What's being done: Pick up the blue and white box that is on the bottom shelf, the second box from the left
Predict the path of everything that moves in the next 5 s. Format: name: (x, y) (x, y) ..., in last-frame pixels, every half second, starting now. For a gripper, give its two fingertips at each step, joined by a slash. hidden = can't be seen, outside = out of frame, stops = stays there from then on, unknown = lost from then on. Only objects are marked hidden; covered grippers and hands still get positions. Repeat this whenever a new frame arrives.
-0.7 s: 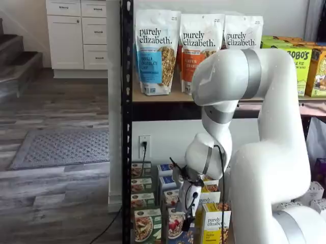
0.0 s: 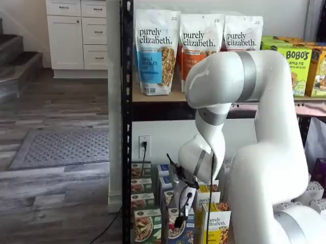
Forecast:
robot gripper: (177, 227)/(175, 221) (177, 226)/(175, 219) (177, 224)/(175, 218) (177, 224)/(175, 217) (177, 223)/(176, 216) (177, 223)/(176, 216) (180, 223)/(178, 216) (181, 225)/(178, 218) (182, 228)/(179, 221) (182, 230)/(179, 224) (182, 231)/(180, 226)

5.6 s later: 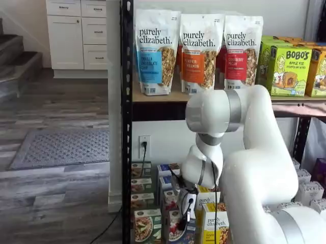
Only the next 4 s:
blue and white cereal box: (181, 235) (182, 236) (182, 237) (184, 239) (185, 240) (188, 238) (192, 231) (195, 223) (197, 219)
robot gripper: (182, 231)/(180, 226) (182, 231)/(180, 227) (182, 232)/(180, 228) (182, 234)/(181, 229) (184, 235)/(182, 230) (188, 232)/(185, 228) (192, 227)/(189, 222) (195, 218)/(192, 215) (198, 214)/(194, 211)

